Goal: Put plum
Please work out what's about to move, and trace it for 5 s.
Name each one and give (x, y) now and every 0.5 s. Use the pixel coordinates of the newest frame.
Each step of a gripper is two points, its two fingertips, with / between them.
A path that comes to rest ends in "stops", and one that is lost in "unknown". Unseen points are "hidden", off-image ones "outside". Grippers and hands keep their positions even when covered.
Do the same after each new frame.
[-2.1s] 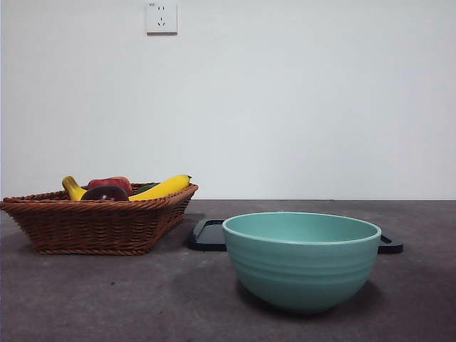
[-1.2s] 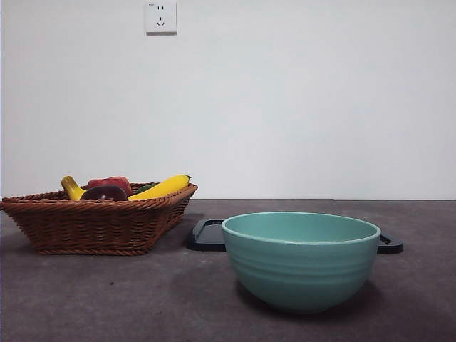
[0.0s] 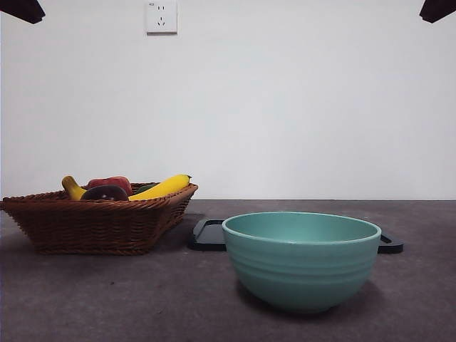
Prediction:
dark red plum: (105, 207) (105, 207) (105, 207) (105, 207) (105, 207) (105, 207) (103, 200) (179, 101) (267, 154) (289, 231) (293, 252)
left gripper: (38, 21)/(43, 15) (21, 51)/(61, 0) (22, 60)/(76, 8) (45, 93)/(104, 64) (69, 165)/(126, 157) (74, 216)/(130, 213) (88, 207)/(125, 205) (162, 114)/(201, 94) (245, 163)/(291, 151) (270, 231)/(311, 235) (278, 212)/(325, 216)
right gripper: (420, 15)/(427, 21) (424, 0)/(443, 40) (419, 0)/(446, 45) (419, 0)/(446, 45) (417, 0)/(443, 43) (414, 0)/(440, 41) (414, 0)/(440, 41) (416, 0)/(443, 43) (412, 5)/(452, 55) (409, 8)/(455, 61) (410, 8)/(455, 61)

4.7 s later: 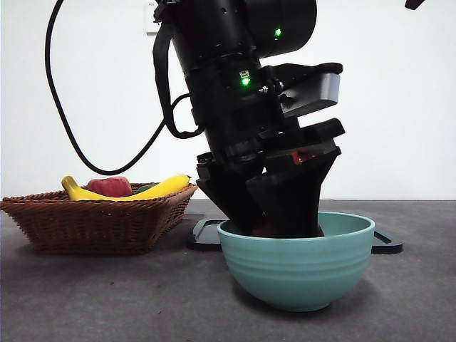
dark red plum: (287, 252) (297, 252) (297, 252) (297, 252) (297, 252) (297, 252) (297, 252) (294, 239) (291, 204) (291, 190) (289, 209)
teal ribbed bowl: (296, 259) (301, 261) (301, 261) (301, 261) (301, 261) (301, 261) (301, 261) (297, 248) (292, 211) (290, 195) (287, 215)
left gripper: (271, 249)/(308, 256) (282, 190)/(335, 192) outside (63, 86)/(97, 16) (66, 83)/(96, 7) (69, 81)/(97, 0) (73, 78)/(99, 0) stops
right gripper: (410, 8)/(455, 61) (410, 8)/(455, 61) (410, 8)/(455, 61) (410, 9)/(455, 61) (399, 40)/(451, 92) (369, 117)/(420, 155) (343, 208)/(375, 220) (337, 225)/(353, 228) (330, 192)/(341, 195) (322, 183)/(331, 185) (313, 201)/(327, 205)

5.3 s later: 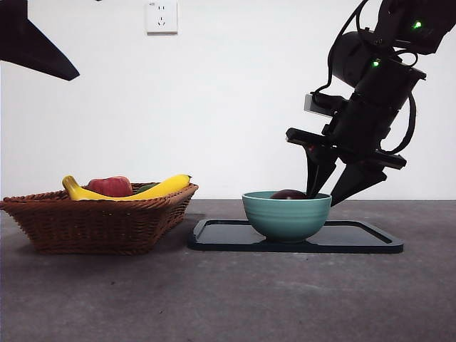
dark red plum: (289, 209) (289, 209) (289, 209) (289, 209) (289, 209) (289, 209) (289, 209) (289, 209) (288, 209) (290, 206) (263, 95)
left gripper: (75, 77)/(100, 0) (77, 76)/(102, 0) (80, 74)/(104, 0) (80, 74)/(104, 0) (88, 72)/(113, 0) (189, 51)/(226, 5) (252, 130)/(290, 113) (268, 192)/(306, 186) (276, 209)/(312, 204) (281, 206)/(313, 201) (251, 96)/(282, 83)
right gripper: (308, 201)/(328, 207) (344, 73)/(370, 84) (408, 34)/(435, 55) (427, 53)/(451, 79) (427, 53)/(452, 79) (426, 52)/(450, 78) (426, 52)/(450, 78) (427, 53)/(452, 79) (425, 49)/(450, 78) stops

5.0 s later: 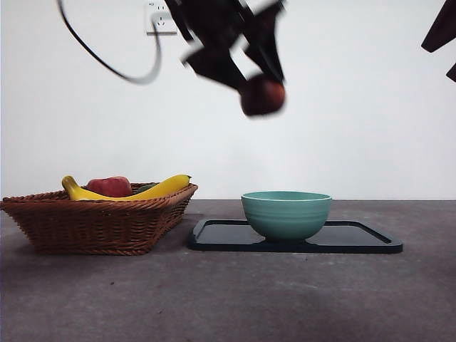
dark red plum: (263, 95) hidden (104, 88) (112, 179) (117, 207) stops
left gripper: (251, 96)/(282, 83) outside (91, 87)/(129, 82) (106, 182)/(138, 178) (108, 208)/(143, 206) (110, 127)/(147, 116) (77, 50)/(110, 24) (62, 30)/(95, 0) stops
right gripper: (425, 49)/(450, 78) (424, 48)/(448, 77) (420, 46)/(445, 74) (418, 43)/(443, 72) (418, 43)/(442, 72) (416, 42)/(441, 71) (416, 42)/(441, 71) (416, 42)/(441, 71) (384, 52)/(414, 76) (331, 110)/(361, 122) (312, 185)/(332, 191)

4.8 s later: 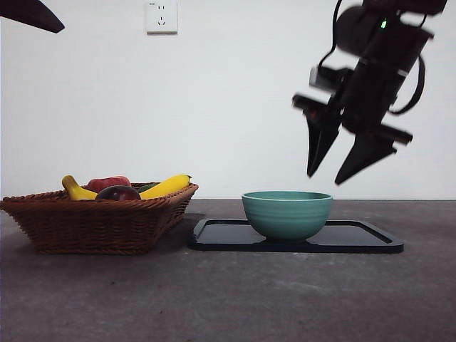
teal ribbed bowl: (286, 215) (286, 209) (293, 67) (292, 158) (291, 245) (290, 258) stops
left gripper: (61, 30)/(94, 0) (63, 29)/(95, 0) (62, 30)/(94, 0) (61, 30)/(94, 0) (62, 30)/(94, 0) (62, 30)/(94, 0) (60, 31)/(93, 0) (60, 24)/(87, 0) (66, 6)/(75, 0) outside outside
right gripper: (309, 176)/(337, 183) (317, 197)/(325, 202) (335, 60)/(345, 66) (331, 137)/(344, 142) (329, 225)/(341, 228) (328, 142)/(354, 156) (343, 41)/(381, 71) (403, 10)/(429, 42) (412, 22)/(420, 31) stops

